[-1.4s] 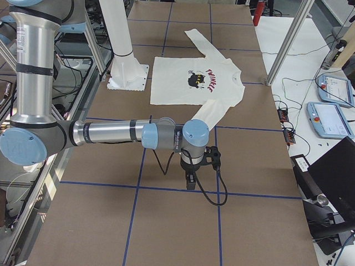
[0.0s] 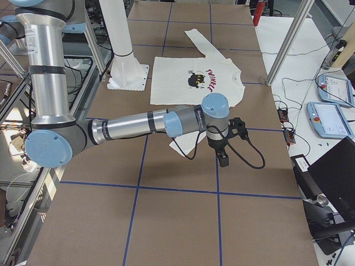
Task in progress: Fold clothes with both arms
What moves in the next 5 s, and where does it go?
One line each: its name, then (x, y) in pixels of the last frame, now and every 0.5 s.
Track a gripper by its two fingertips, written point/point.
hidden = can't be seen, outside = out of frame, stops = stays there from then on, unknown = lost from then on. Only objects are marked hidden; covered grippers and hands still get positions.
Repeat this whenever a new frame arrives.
robot's right gripper: (215, 147)/(222, 164) (214, 136)/(218, 153) (201, 136)/(201, 152) (193, 141)/(193, 150) (187, 146)/(187, 153) (184, 152)/(184, 159) (184, 153)/(184, 159) (185, 154)/(185, 154) (187, 133)/(187, 133) (204, 94)/(204, 94) (222, 63)/(222, 63)

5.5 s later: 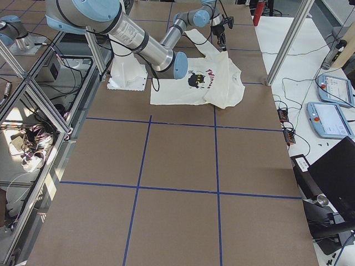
robot's left gripper: outside outside outside outside outside outside outside/(206, 4) (204, 12)/(198, 16) (195, 22)/(189, 26) (190, 26)/(184, 31) (189, 28)/(184, 32)
robot's right gripper: (225, 51)/(225, 51) (215, 47)/(215, 47) (216, 43)/(216, 44) (218, 38)/(217, 42) (227, 37)/(223, 45) (234, 50)/(233, 59) (232, 73)/(236, 83) (225, 104)/(232, 117) (216, 119)/(222, 134) (214, 122)/(220, 137) (214, 122)/(220, 137)

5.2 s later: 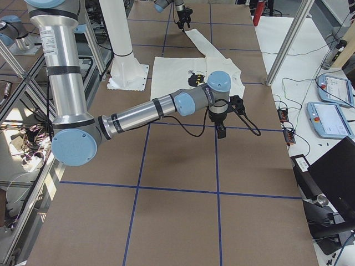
robot's left gripper: (189, 29)/(184, 33) (188, 31)/(185, 33) (188, 32)/(188, 32) (200, 30)/(200, 30) (218, 33)/(218, 33) (234, 42)/(234, 43) (222, 68)/(222, 68) (217, 78)/(216, 79) (216, 75)/(211, 79) (217, 60)/(212, 66) (219, 41)/(214, 47)
robot's right gripper: (214, 122)/(220, 137) (214, 122)/(220, 137) (214, 122)/(220, 137) (214, 122)/(220, 137) (214, 122)/(220, 138) (215, 123)/(221, 138) (215, 123)/(221, 138) (216, 123)/(222, 138) (216, 122)/(222, 137) (220, 107)/(225, 121) (218, 87)/(221, 98)

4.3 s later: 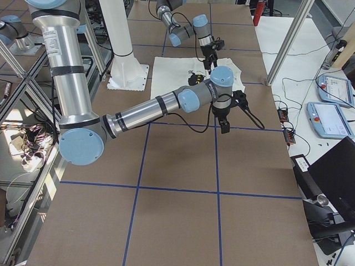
robot's left gripper: (216, 69)/(211, 74) (217, 48)/(213, 54) (220, 35)/(214, 41) (219, 32)/(213, 37) stops
robot's right gripper: (217, 117)/(223, 132) (220, 94)/(224, 106) (216, 84)/(218, 92) (216, 80)/(218, 85) (216, 82)/(217, 86) (216, 86)/(218, 88) (216, 89)/(217, 91) stops

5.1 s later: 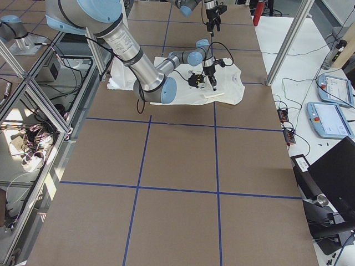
robot's left gripper: (219, 32)/(213, 37) (218, 32)/(213, 37) (219, 33)/(213, 37) (219, 33)/(213, 38) (219, 32)/(213, 37) (216, 34)/(211, 38) (203, 39)/(200, 42) (185, 45)/(183, 48) (165, 53)/(164, 56) (158, 56)/(157, 59) (157, 58)/(157, 60)
robot's right gripper: (215, 90)/(215, 90) (217, 93)/(217, 93) (221, 99)/(221, 99) (222, 99)/(224, 100) (221, 93)/(226, 100) (217, 86)/(220, 94) (201, 78)/(199, 89) (181, 81)/(177, 92) (170, 85)/(165, 95) stops

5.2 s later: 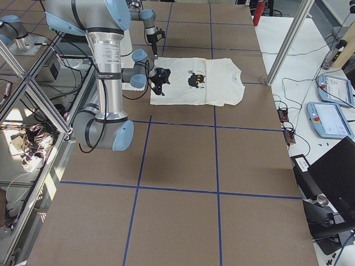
robot's right gripper: (169, 85)/(164, 95) (169, 85)/(164, 95) (169, 85)/(164, 95) (169, 85)/(164, 95) (168, 85)/(163, 95) (161, 92)/(156, 100) (156, 98)/(151, 106) (153, 100)/(149, 106) (152, 101)/(150, 105) (152, 102)/(151, 103) (153, 101)/(152, 101)

